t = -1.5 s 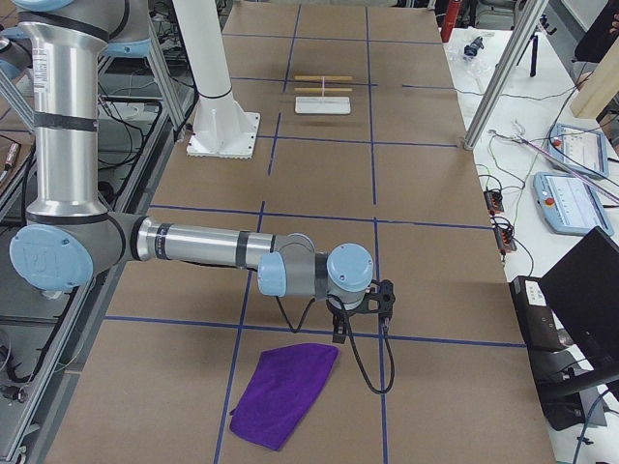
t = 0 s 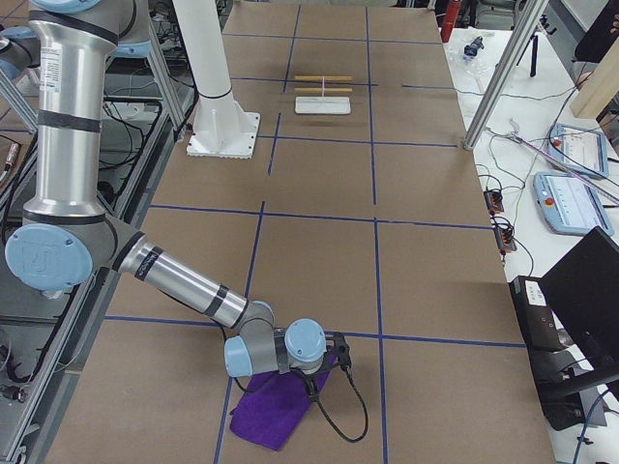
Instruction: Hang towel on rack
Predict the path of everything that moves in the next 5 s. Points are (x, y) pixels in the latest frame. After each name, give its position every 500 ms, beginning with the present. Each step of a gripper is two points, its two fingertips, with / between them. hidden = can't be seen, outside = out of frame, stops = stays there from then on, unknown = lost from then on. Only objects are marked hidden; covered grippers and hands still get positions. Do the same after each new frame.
purple towel: (283, 392) (283, 392) (283, 393) (289, 389) (301, 382) (346, 317) (379, 243) (387, 190) (366, 160) (345, 130) (334, 112)
robot's left gripper: outside outside outside outside outside outside outside outside/(375, 5) (383, 24)/(383, 23) (372, 55)/(374, 53) (357, 73)/(357, 70)
robot's right gripper: (305, 358)/(312, 391) (302, 360)/(309, 392) (304, 370)/(308, 387) (307, 377)/(308, 378) (322, 360)/(323, 361) (368, 301)/(369, 302) (405, 225)/(406, 227) (405, 163)/(405, 164) (383, 125)/(383, 126) (352, 99)/(353, 99) (341, 94)/(341, 95)

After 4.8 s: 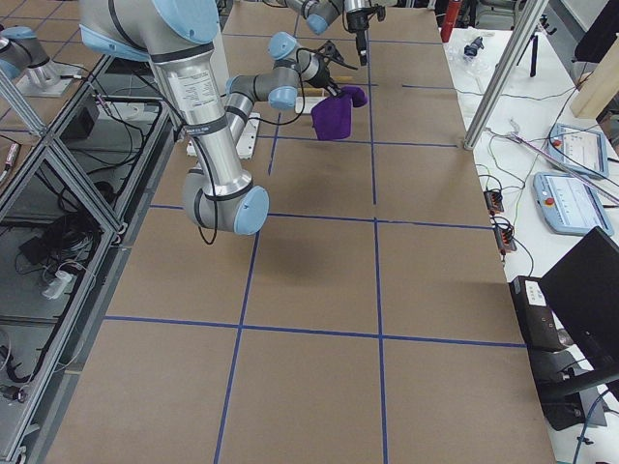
purple towel: (335, 114) (333, 111) (331, 107) (330, 105) (329, 105) (329, 104) (329, 104) (332, 108) (336, 112) (342, 109) (349, 96)
robot's left gripper: (364, 67)/(364, 64) (355, 77)/(356, 73) (357, 81)/(362, 76) (357, 85)/(362, 81) (354, 87)/(359, 84) (352, 90)/(355, 88) (352, 88)/(352, 88) (352, 87)/(352, 87) (353, 84)/(353, 84) (358, 69)/(358, 69) (354, 58)/(354, 58)
robot's right gripper: (343, 95)/(343, 95) (340, 91)/(341, 92) (337, 86)/(337, 87) (335, 83)/(336, 84) (335, 83)/(335, 84) (335, 83)/(336, 84) (336, 83)/(336, 84) (333, 80)/(337, 86) (322, 79)/(333, 95) (322, 98)/(331, 116) (334, 132)/(340, 151)

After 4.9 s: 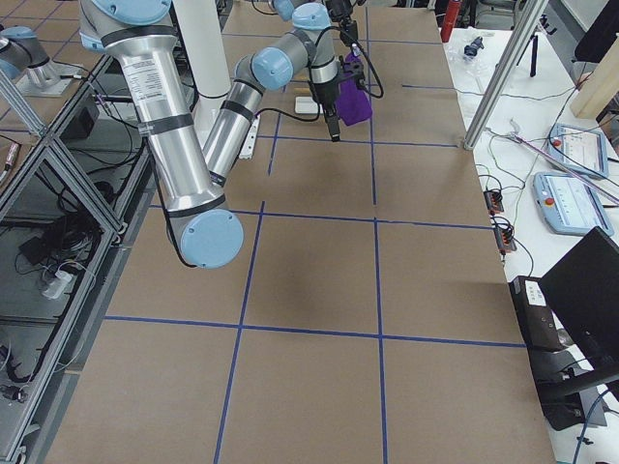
purple towel: (352, 97) (338, 92) (324, 87) (315, 84) (317, 85) (319, 86) (320, 87) (320, 89) stops
robot's left gripper: (357, 58)/(357, 58) (338, 58)/(338, 58) (328, 52)/(328, 53) (328, 45)/(328, 45) (332, 48)/(332, 48) (336, 52)/(336, 52) (338, 54)/(338, 55) (333, 48)/(341, 59) (342, 34)/(347, 50) (354, 25)/(354, 41) (366, 12)/(364, 25)
robot's right gripper: (332, 123)/(337, 142) (340, 171)/(350, 190) (343, 207)/(353, 232) (346, 229)/(354, 257) (348, 231)/(355, 260) (349, 231)/(356, 261) (347, 234)/(355, 263) (348, 232)/(356, 262) (348, 233)/(355, 263) (343, 245)/(347, 277) (344, 288)/(347, 322)

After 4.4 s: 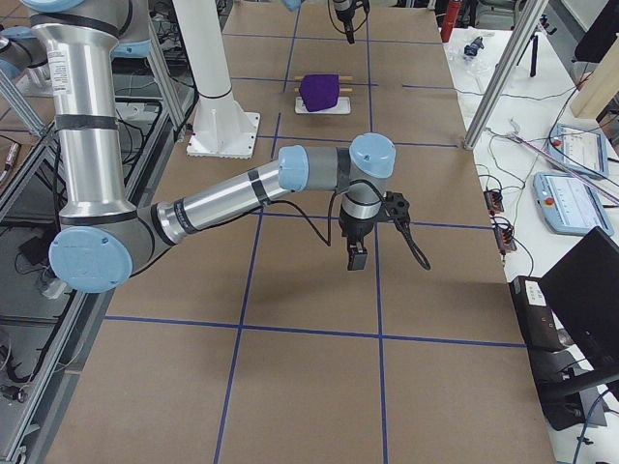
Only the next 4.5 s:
robot's left gripper: (351, 26)/(352, 43) (363, 17)/(361, 31) outside/(366, 10) outside outside outside stops
robot's right gripper: (345, 240)/(350, 270) (344, 275)/(347, 309) (343, 297)/(345, 332) stops

